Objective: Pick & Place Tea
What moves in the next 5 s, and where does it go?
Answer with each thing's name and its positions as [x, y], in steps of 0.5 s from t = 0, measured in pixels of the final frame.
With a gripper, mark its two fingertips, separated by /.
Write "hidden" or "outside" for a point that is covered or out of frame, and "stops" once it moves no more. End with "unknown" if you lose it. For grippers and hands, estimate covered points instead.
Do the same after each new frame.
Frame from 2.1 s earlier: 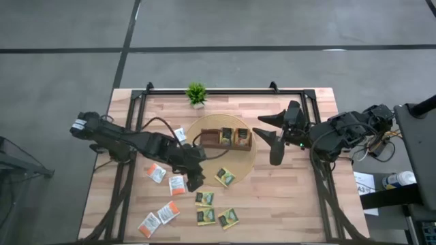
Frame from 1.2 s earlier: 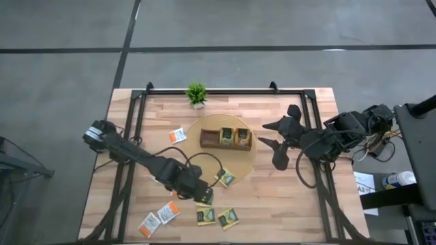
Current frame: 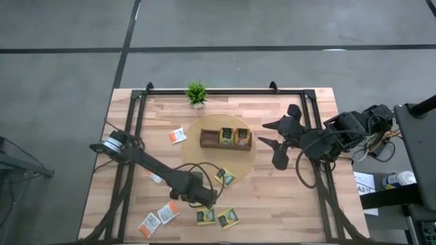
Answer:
robot's left gripper: [195, 198]/[203, 199] [194, 198]/[202, 200] [193, 197]/[201, 199] [193, 196]/[197, 197] [195, 195]/[195, 195] [205, 193]/[205, 193] [206, 200]/[206, 204] [203, 194]/[198, 205] [206, 186]/[199, 196] [208, 188]/[200, 197] [208, 192]/[200, 200]

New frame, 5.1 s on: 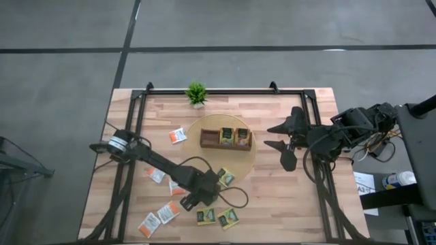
green and yellow tea packet: hidden hidden hidden hidden hidden [231, 137] [238, 132] [242, 131] [244, 132] stops
robot's left gripper: [208, 192]/[200, 200] [204, 195]/[203, 195] [208, 190]/[208, 190] [217, 174]/[217, 174] [219, 146]/[219, 146] [223, 133]/[223, 133] [235, 129]/[235, 129] [239, 131]/[239, 131] [241, 130]/[241, 130] [244, 130]/[244, 130] [246, 130]/[246, 130]
robot's right gripper: [264, 142]/[267, 131] [264, 142]/[267, 131] [264, 142]/[267, 131] [267, 151]/[269, 139] [271, 149]/[274, 139] [278, 141]/[283, 133] [273, 139]/[279, 133] [261, 148]/[269, 137] [254, 140]/[262, 133] [250, 136]/[258, 130] [249, 135]/[256, 130]

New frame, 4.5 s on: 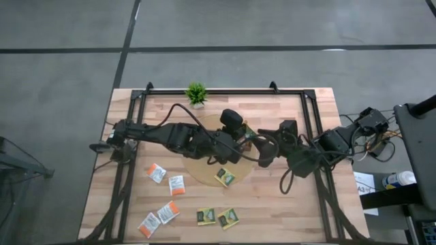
green and yellow tea packet: [247, 133] [247, 132] [247, 131] [246, 132] [246, 135] [243, 140] [240, 144] [240, 143] [239, 142] [236, 136] [231, 125]
robot's left gripper: [244, 130]/[244, 130] [246, 130]/[246, 130] [246, 130]/[246, 130] [245, 129]/[244, 132] [234, 118]/[234, 132] [231, 128]/[230, 142] [233, 129]/[232, 143] [235, 131]/[234, 144] [238, 143]/[238, 143] [234, 142]/[234, 142] [226, 127]/[226, 127]
robot's right gripper: [250, 136]/[258, 130] [249, 135]/[256, 130] [251, 132]/[252, 132] [251, 133]/[251, 133] [252, 135]/[252, 135] [249, 141]/[249, 141] [245, 144]/[245, 144] [244, 143]/[244, 143] [244, 143]/[244, 142] [248, 143]/[249, 136] [274, 130]/[274, 121]

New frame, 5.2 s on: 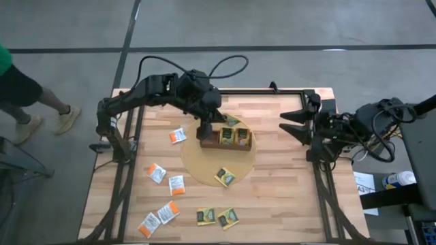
green and yellow tea packet: [230, 120] [229, 126] [228, 132] [228, 135] stops
robot's left gripper: [225, 120]/[225, 120] [227, 124]/[227, 124] [224, 130]/[224, 130] [221, 132]/[221, 132] [221, 135]/[221, 135] [223, 134]/[223, 135] [223, 131]/[223, 135] [220, 133]/[220, 134] stops
robot's right gripper: [279, 125]/[280, 116] [287, 118]/[288, 110] [286, 115]/[288, 108] [281, 115]/[283, 108] stops

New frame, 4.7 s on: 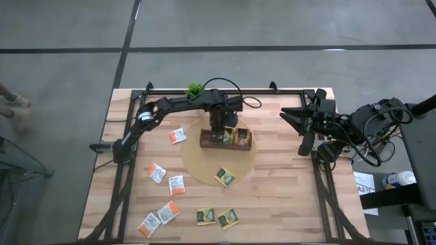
robot's left gripper: [219, 133]/[219, 133] [221, 130]/[221, 131] [215, 128]/[215, 130] [211, 136]/[211, 138] [211, 133]/[211, 135] [215, 130]/[215, 131] [211, 137]/[211, 138] [210, 135]/[211, 140] [213, 128]/[214, 134] [214, 131]/[215, 137] [215, 132]/[216, 138]

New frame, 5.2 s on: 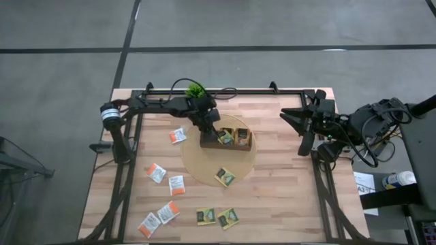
robot's left gripper: [216, 133]/[217, 138] [216, 134]/[217, 137] [217, 137]/[217, 137] [217, 134]/[217, 134] [217, 132]/[217, 132] [218, 132]/[218, 132] [216, 133]/[216, 133] [215, 131]/[215, 133] [217, 130]/[217, 133] [222, 140]/[222, 143] [224, 140]/[225, 142]

